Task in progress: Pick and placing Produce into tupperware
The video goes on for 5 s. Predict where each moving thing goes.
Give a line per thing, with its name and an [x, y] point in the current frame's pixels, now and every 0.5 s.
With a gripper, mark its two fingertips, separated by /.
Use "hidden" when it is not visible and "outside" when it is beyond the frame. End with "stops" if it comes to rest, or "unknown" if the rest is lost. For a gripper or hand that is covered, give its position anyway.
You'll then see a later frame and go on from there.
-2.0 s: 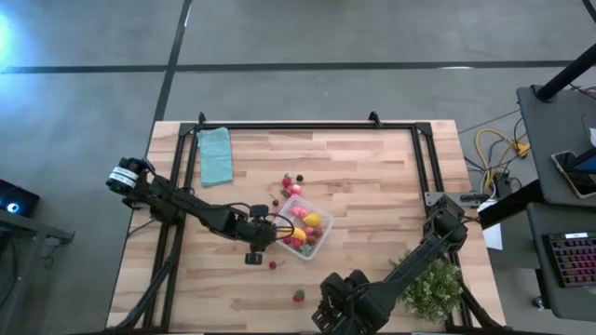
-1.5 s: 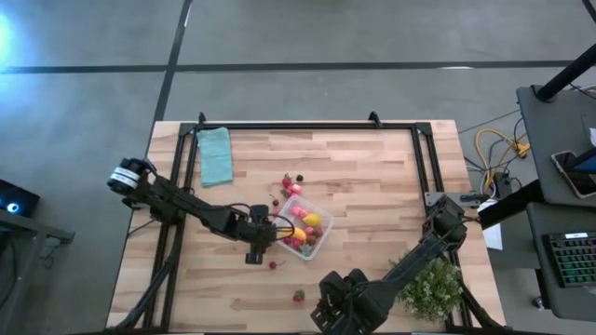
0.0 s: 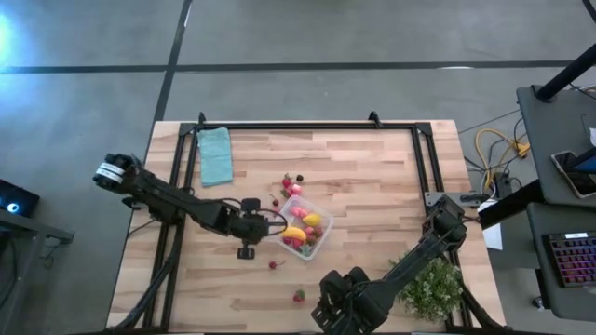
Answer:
robot's left gripper: [265, 228]/[264, 234] [283, 223]/[282, 229] [287, 224]/[286, 238] [265, 215]/[264, 232] [251, 209]/[251, 226] [243, 202]/[244, 219] stops
robot's right gripper: [321, 297]/[333, 285] [321, 295]/[333, 283] [321, 295]/[333, 284] [314, 300]/[318, 283] [303, 302]/[304, 284] [299, 303]/[300, 286] stops

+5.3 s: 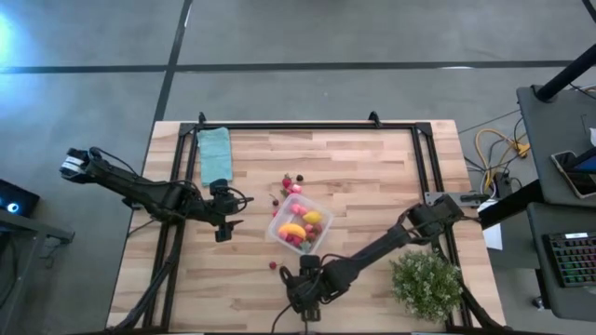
robot's right gripper: [299, 298]/[299, 283] [297, 294]/[298, 282] [288, 287]/[290, 275] [295, 296]/[296, 281] [293, 300]/[296, 280] [294, 299]/[297, 279] [294, 295]/[297, 281] stops

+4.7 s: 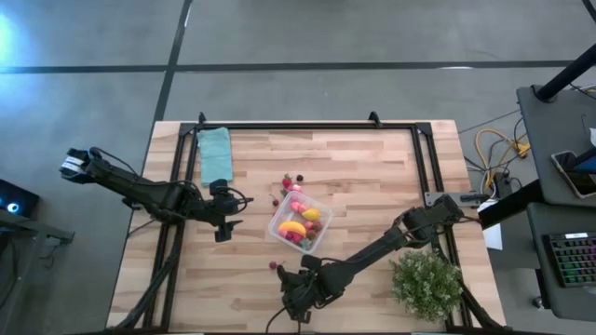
robot's left gripper: [241, 204]/[242, 220] [241, 204]/[242, 220] [241, 204]/[242, 220] [241, 204]/[242, 220] [241, 204]/[242, 220] [241, 204]/[242, 220] [241, 201]/[243, 217] [252, 203]/[254, 220] [260, 207]/[261, 220] [271, 216]/[271, 222] [281, 227]/[281, 232]
robot's right gripper: [295, 294]/[297, 285] [296, 291]/[298, 284] [293, 286]/[295, 278] [300, 241]/[305, 235] [293, 223]/[298, 218] [293, 213]/[300, 208] [291, 221]/[303, 211] [312, 192]/[327, 187] [318, 199]/[329, 195] [324, 207]/[330, 205] [325, 209]/[331, 207]

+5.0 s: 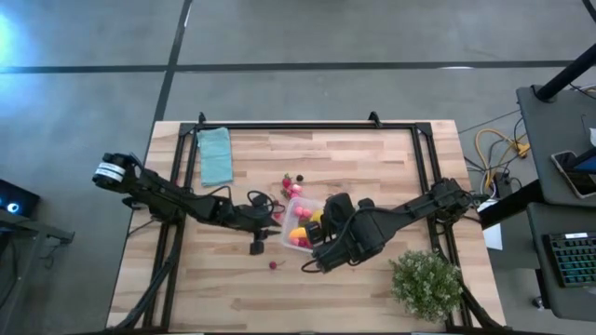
red cherry with stem: [273, 265] [273, 265] [273, 265] [273, 265] [273, 265] [273, 265] [273, 265] [273, 265] [273, 265] [276, 257] [285, 238]
robot's left gripper: [281, 227]/[281, 232] [256, 209]/[257, 215] [249, 204]/[249, 216] [258, 236]/[255, 247] [271, 261]/[268, 273] [276, 259]/[273, 272] [274, 261]/[272, 274] [276, 260]/[274, 272] [278, 260]/[276, 269] [276, 262]/[275, 267] [282, 243]/[281, 250]
robot's right gripper: [325, 209]/[331, 207] [322, 204]/[333, 200] [313, 193]/[331, 188] [318, 219]/[334, 212] [333, 247]/[348, 235] [342, 253]/[356, 242] [346, 254]/[361, 243] stops

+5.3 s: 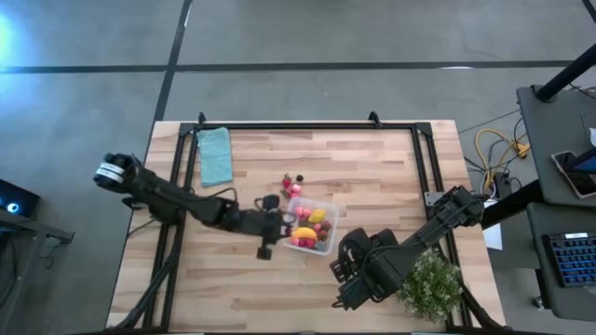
robot's left gripper: [293, 227]/[292, 233] [294, 212]/[295, 228] [265, 193]/[271, 207] [240, 180]/[247, 192] [237, 166]/[245, 178] [243, 165]/[251, 176] stops
robot's right gripper: [346, 250]/[361, 241] [346, 250]/[361, 240] [326, 204]/[341, 194] [307, 175]/[319, 169] [296, 179]/[308, 174] [295, 179]/[306, 172] [296, 182]/[306, 176] [297, 181]/[304, 176] [298, 180]/[302, 177] [306, 179]/[311, 175] [306, 221]/[311, 214]

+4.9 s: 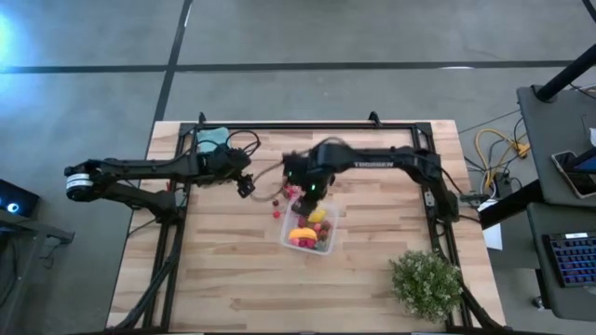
robot's right gripper: [307, 211]/[311, 206] [298, 201]/[309, 191] [296, 189]/[308, 181] [294, 190]/[303, 182] [295, 191]/[303, 182] [294, 193]/[302, 185] [295, 191]/[300, 186] [295, 190]/[299, 186] [299, 184]/[303, 180] [310, 219]/[313, 214] [304, 220]/[314, 208]

